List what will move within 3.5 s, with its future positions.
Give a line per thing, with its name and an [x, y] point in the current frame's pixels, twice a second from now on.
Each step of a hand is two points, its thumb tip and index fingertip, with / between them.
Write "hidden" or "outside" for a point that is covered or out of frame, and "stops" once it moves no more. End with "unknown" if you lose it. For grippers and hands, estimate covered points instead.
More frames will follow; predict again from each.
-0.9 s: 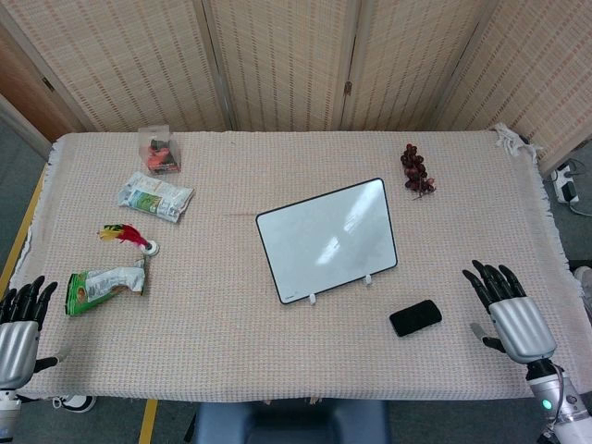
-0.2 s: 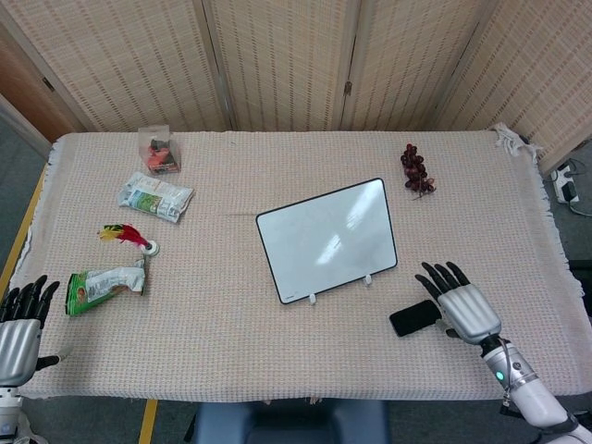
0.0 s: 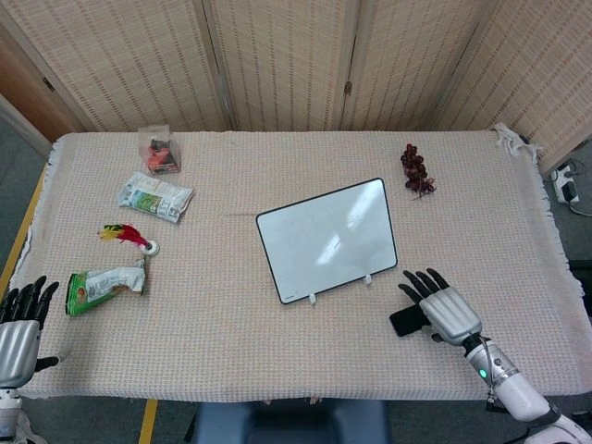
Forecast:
black whiteboard eraser: [415, 318] [415, 318] [415, 318] [408, 301] [385, 256] [367, 227] [364, 224] [363, 223]
right robot hand: [424, 327]/[399, 286] [424, 331]/[401, 301] [421, 329]/[405, 302] [414, 311]/[400, 285] [391, 269]/[380, 245] [373, 241]/[361, 214] [371, 241]/[358, 203] [370, 241]/[356, 197]

